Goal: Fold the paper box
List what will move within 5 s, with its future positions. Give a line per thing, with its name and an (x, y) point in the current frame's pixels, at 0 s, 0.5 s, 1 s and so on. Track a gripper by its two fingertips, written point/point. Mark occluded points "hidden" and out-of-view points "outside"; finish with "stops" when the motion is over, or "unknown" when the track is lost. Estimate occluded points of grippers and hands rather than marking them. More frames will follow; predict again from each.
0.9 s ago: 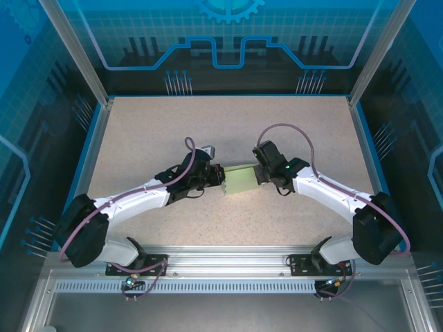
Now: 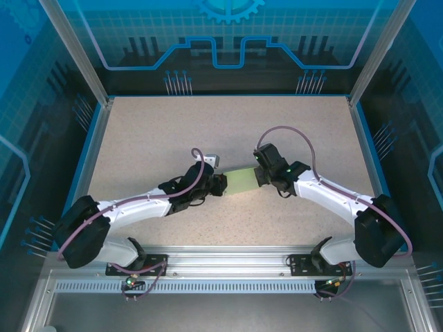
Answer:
light green paper box: (243, 181) (243, 181) (243, 181) (243, 181) (244, 180) (245, 180) (246, 180) (245, 180) (245, 180) (242, 157) (241, 153)
robot's left gripper: (222, 179)/(225, 179) (215, 176)/(227, 177) (213, 170)/(225, 169) (217, 175)/(227, 173) (218, 178)/(228, 177) (219, 178)/(229, 178) (219, 178)/(229, 178) (222, 178)/(229, 177) (223, 177)/(230, 176) (219, 157)/(226, 155) (218, 150)/(226, 149)
robot's right gripper: (265, 170)/(266, 170) (265, 170)/(265, 170) (265, 170)/(265, 170) (265, 170)/(265, 170) (265, 173)/(271, 171) (265, 164)/(276, 161) (261, 167)/(269, 166) (260, 168)/(265, 168) (259, 169)/(265, 169) (255, 150)/(260, 151) (253, 143)/(259, 144)

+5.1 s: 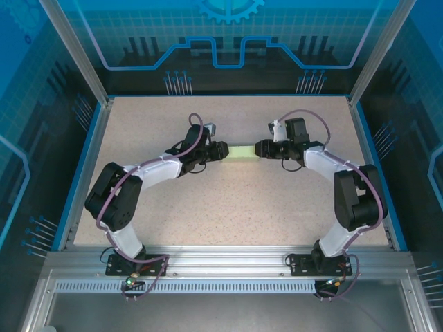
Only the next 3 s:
light green paper box: (241, 153) (241, 162) (241, 168) stops
robot's left gripper: (219, 151)/(227, 149) (220, 170)/(229, 169) (211, 165)/(224, 166) (154, 148)/(179, 147) (137, 154)/(161, 152) (146, 157)/(169, 157) (147, 156)/(169, 156)
robot's right gripper: (254, 150)/(260, 150) (255, 170)/(262, 170) (268, 163)/(278, 162) (295, 150)/(322, 149) (295, 160)/(320, 159) (288, 158)/(312, 156) (288, 155)/(311, 153)

